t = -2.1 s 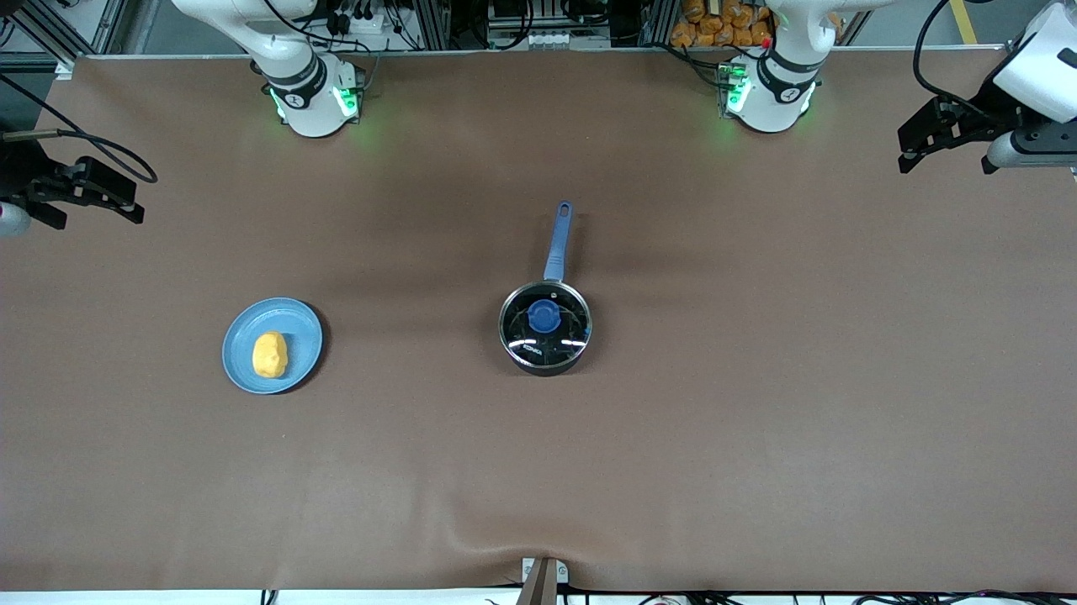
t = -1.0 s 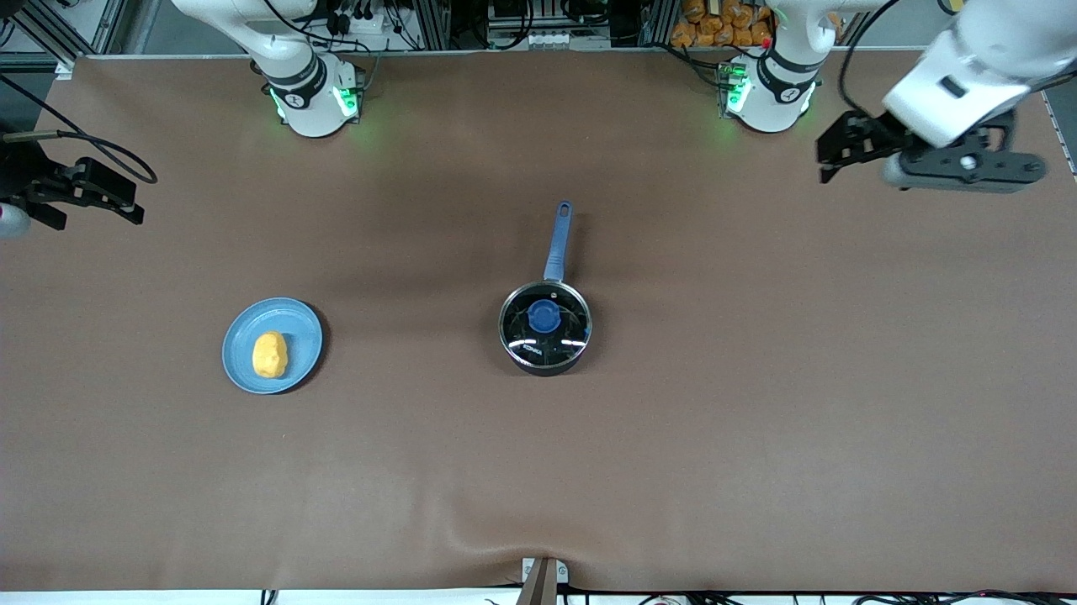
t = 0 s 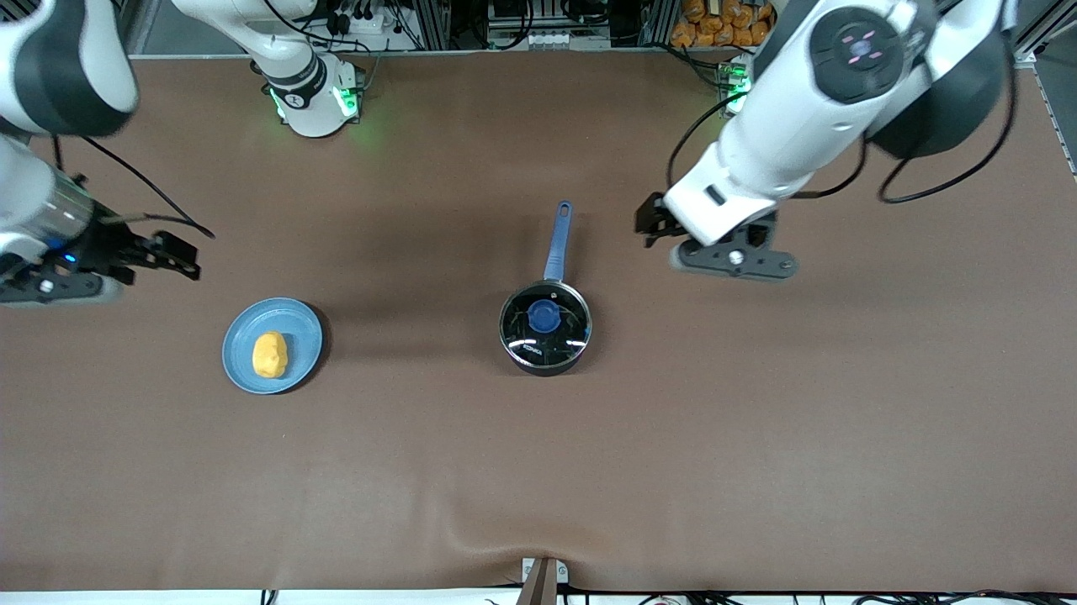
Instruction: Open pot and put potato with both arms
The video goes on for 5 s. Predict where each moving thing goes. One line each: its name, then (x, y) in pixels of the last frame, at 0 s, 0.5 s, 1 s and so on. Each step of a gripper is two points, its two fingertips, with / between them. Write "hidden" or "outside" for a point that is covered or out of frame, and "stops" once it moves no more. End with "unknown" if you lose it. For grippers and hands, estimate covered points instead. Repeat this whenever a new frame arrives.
yellow potato: (269, 355) (269, 355) (269, 355) (269, 355) (269, 355) (258, 355) (243, 355) (228, 355) (242, 351) (262, 347) (283, 343)
glass lid with blue knob: (545, 326) (545, 326) (545, 326) (545, 326) (545, 326) (545, 326) (545, 326) (545, 326) (567, 318) (595, 309) (622, 299)
robot's left gripper: (645, 243)/(708, 251) (560, 273)/(617, 275) (534, 309)/(585, 301) (527, 320)/(576, 312) (526, 322)/(574, 313) (524, 319)/(571, 312) (524, 320)/(570, 312) (529, 321)/(561, 317) (526, 325)/(557, 320) (551, 315)/(585, 309) (605, 289)/(643, 281)
robot's right gripper: (138, 281)/(198, 277) (202, 319)/(252, 315) (228, 335)/(273, 333) (242, 341)/(285, 338) (256, 344)/(284, 342) (260, 345)/(283, 343) (242, 346)/(267, 344) (216, 341)/(243, 339) (216, 341)/(243, 338) (216, 342)/(243, 339) (274, 327)/(303, 325)

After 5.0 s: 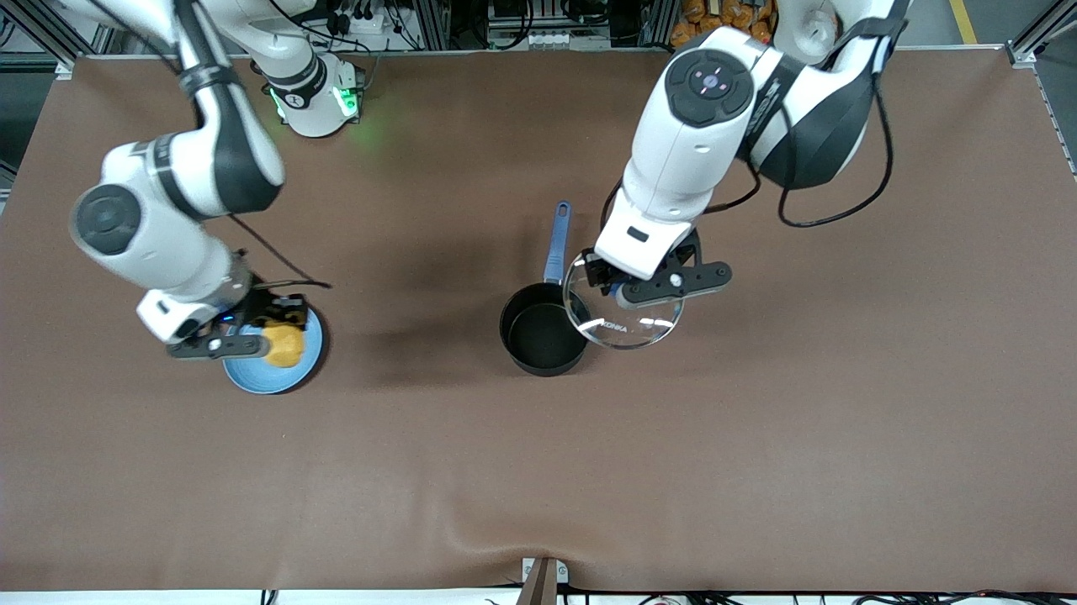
yellow potato: (283, 343) (394, 327) (500, 328) (533, 340) stops
glass lid with blue knob: (623, 299) (689, 279) (765, 276) (793, 294) (795, 310) (797, 327) (799, 333) stops
robot's left gripper: (606, 289)/(643, 281) (669, 267)/(708, 262) (749, 270)/(789, 267) (783, 292)/(819, 289) (786, 316)/(818, 312) (788, 327)/(818, 324) (800, 336)/(828, 334) (797, 338)/(827, 336) (818, 348)/(866, 344) (863, 307)/(920, 303) (895, 251)/(960, 247)
robot's right gripper: (275, 327)/(304, 325) (379, 308)/(408, 310) (489, 311)/(517, 311) (520, 328)/(546, 326) (531, 331)/(556, 328) (528, 337)/(552, 334) (524, 336)/(549, 335) (520, 335)/(554, 333) (515, 330)/(548, 329) (463, 299)/(503, 300) (265, 245)/(331, 252)

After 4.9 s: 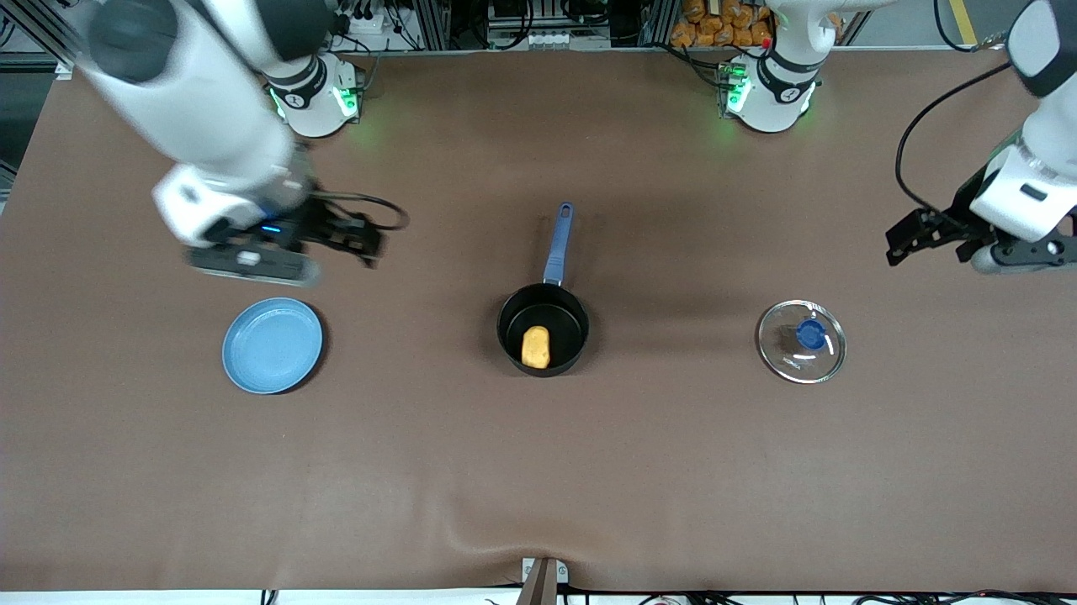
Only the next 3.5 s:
robot's left gripper: (893, 260)/(957, 256) (900, 225)/(970, 222) (907, 204)/(978, 201) (900, 197)/(971, 195) (901, 194)/(973, 192) stops
robot's right gripper: (302, 253)/(367, 260) (126, 216)/(196, 221) (65, 214)/(135, 215) (45, 211)/(115, 213) (48, 211)/(118, 213) (41, 214)/(114, 216) stops

